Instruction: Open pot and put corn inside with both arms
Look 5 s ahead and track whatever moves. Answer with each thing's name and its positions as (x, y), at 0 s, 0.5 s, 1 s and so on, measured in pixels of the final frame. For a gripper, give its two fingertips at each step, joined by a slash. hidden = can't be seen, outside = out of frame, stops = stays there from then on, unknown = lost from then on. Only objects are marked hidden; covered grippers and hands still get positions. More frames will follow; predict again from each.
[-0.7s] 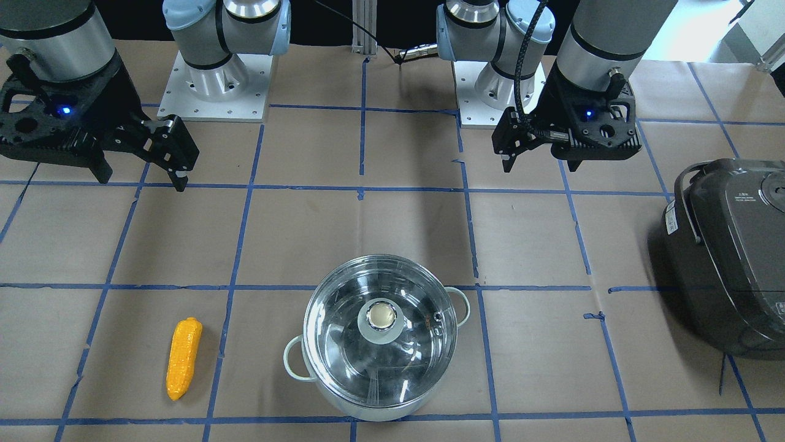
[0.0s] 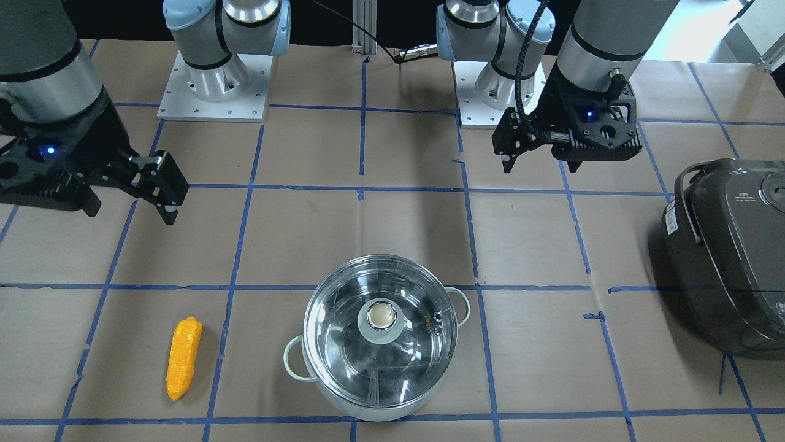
yellow corn cob: (183, 357) (183, 357) (183, 357) (183, 357) (183, 357) (180, 358) (172, 360) (222, 360) (313, 358) (381, 357) (380, 356)
glass pot lid with knob: (380, 329) (380, 329) (380, 329) (380, 329) (381, 329) (408, 327) (487, 320) (532, 326) (553, 342) (562, 354) (545, 356)
robot's left gripper: (567, 170)/(508, 171) (563, 195)/(500, 195) (465, 282)/(403, 281) (423, 320)/(366, 319) (416, 325)/(359, 325) (403, 327)/(372, 327) (464, 303)/(429, 302) (594, 320)/(560, 321) (610, 345)/(581, 347) (581, 354)/(556, 356) (576, 354)/(540, 355)
robot's right gripper: (173, 221)/(102, 213) (187, 320)/(126, 317) (204, 356)/(156, 353) (202, 352)/(161, 349) (206, 351)/(165, 348) (196, 353)/(173, 351) (180, 360)/(158, 358) (257, 331)/(230, 331) (373, 325)/(349, 326) (392, 352)/(370, 354) (393, 348)/(368, 350)

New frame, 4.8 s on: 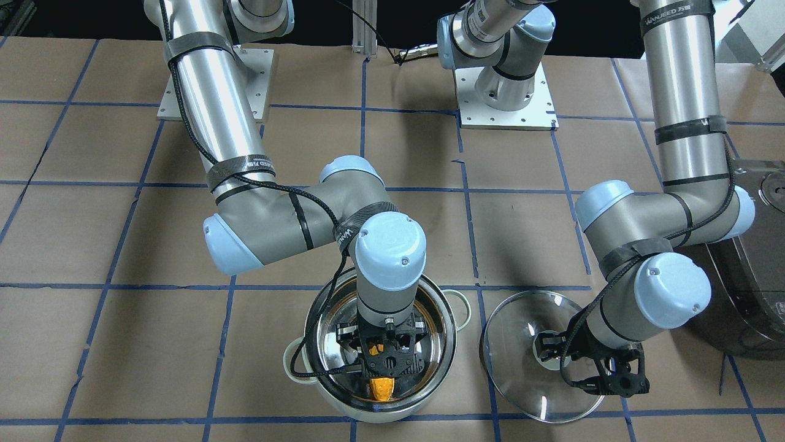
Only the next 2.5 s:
robot's left gripper: (570, 355)/(543, 356) (593, 331)/(544, 334) (590, 240)/(532, 240) (573, 195)/(513, 193) (573, 190)/(513, 187) (576, 187)/(516, 185)
robot's right gripper: (391, 351)/(370, 353) (402, 337)/(357, 340) (353, 291)/(296, 293) (239, 194)/(187, 189) (231, 163)/(180, 158) (235, 158)/(175, 155)

